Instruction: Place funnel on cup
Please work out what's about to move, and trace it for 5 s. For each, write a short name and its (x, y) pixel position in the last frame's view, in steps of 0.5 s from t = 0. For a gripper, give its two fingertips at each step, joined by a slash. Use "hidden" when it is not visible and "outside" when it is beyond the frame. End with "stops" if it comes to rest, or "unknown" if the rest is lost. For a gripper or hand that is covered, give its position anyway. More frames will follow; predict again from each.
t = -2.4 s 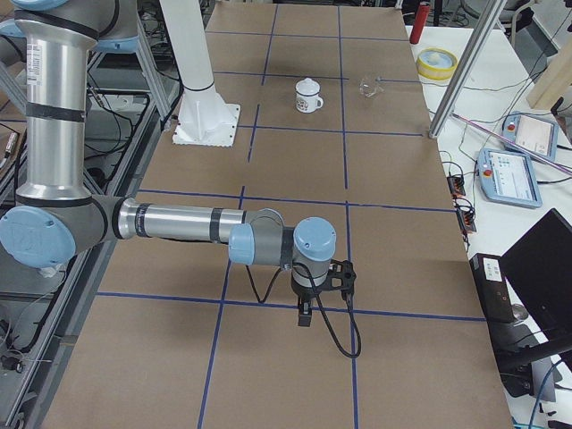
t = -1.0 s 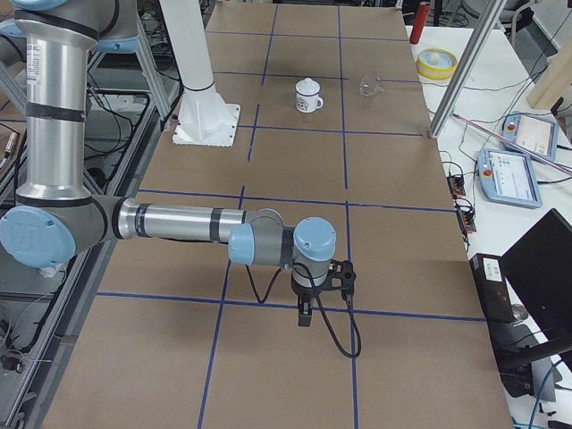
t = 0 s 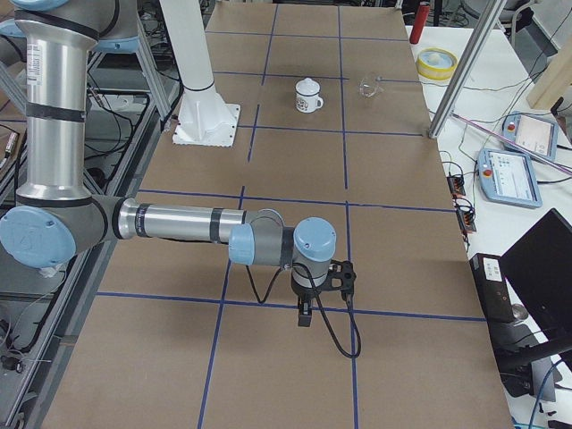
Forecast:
white lid with knob: (307, 86) (307, 86) (307, 86) (307, 86) (307, 86) (307, 86) (307, 86) (311, 78) (318, 59) (321, 50) (316, 59)
robot's left gripper: outside/(344, 6) (340, 27)/(336, 36) (318, 54)/(317, 64) (305, 70)/(304, 81) (306, 78)/(305, 87) (306, 81)/(306, 88) (306, 83)/(306, 87) (305, 77)/(305, 81) (316, 55)/(315, 58) (319, 43)/(318, 47) (314, 58)/(314, 62)

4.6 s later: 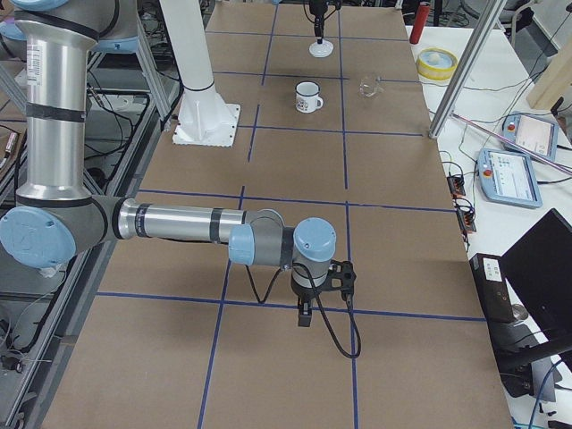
white lid with knob: (321, 48) (316, 61) (311, 73) (310, 79) stops
robot's left gripper: (319, 44)/(318, 48) (313, 62)/(312, 65) (307, 73)/(307, 77) (308, 76)/(307, 80) (309, 70)/(307, 80) (320, 62)/(319, 72) (333, 66)/(340, 73) (350, 76)/(363, 74) (360, 81)/(375, 76) (364, 83)/(379, 78) (366, 85)/(379, 80)

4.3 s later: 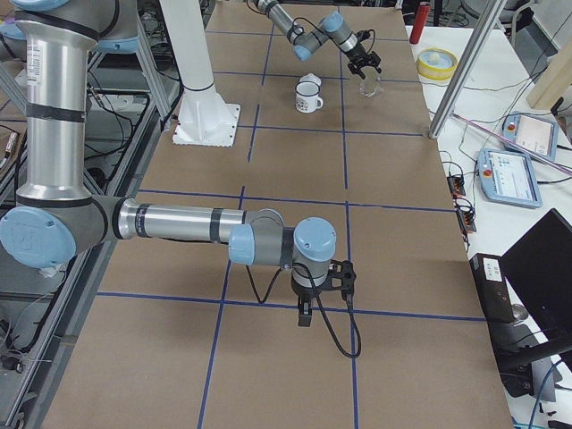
clear glass funnel: (370, 87) (370, 87) (370, 87) (370, 87) (372, 86) (373, 85) (376, 77) (376, 65) (355, 62) (333, 59) (316, 60)
robot's left gripper: (363, 82)/(378, 76) (365, 84)/(379, 79) (370, 85)/(378, 82) (373, 84)/(377, 82) (374, 83)/(377, 82) (376, 82)/(377, 82) (383, 71)/(384, 71) (379, 59)/(379, 59) (357, 51)/(358, 51) (334, 53)/(335, 53) (313, 65)/(313, 65)

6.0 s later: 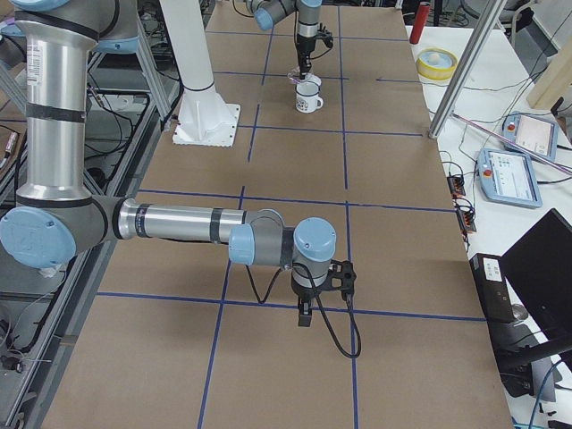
clear glass funnel: (300, 78) (303, 82) (306, 86) stops
robot's left gripper: (300, 83)/(300, 83) (300, 84)/(301, 85) (300, 81)/(302, 87) (299, 72)/(303, 83) (314, 51)/(314, 59) (339, 32)/(336, 40) (343, 14)/(341, 22) outside/(327, 6) outside/(319, 4) stops

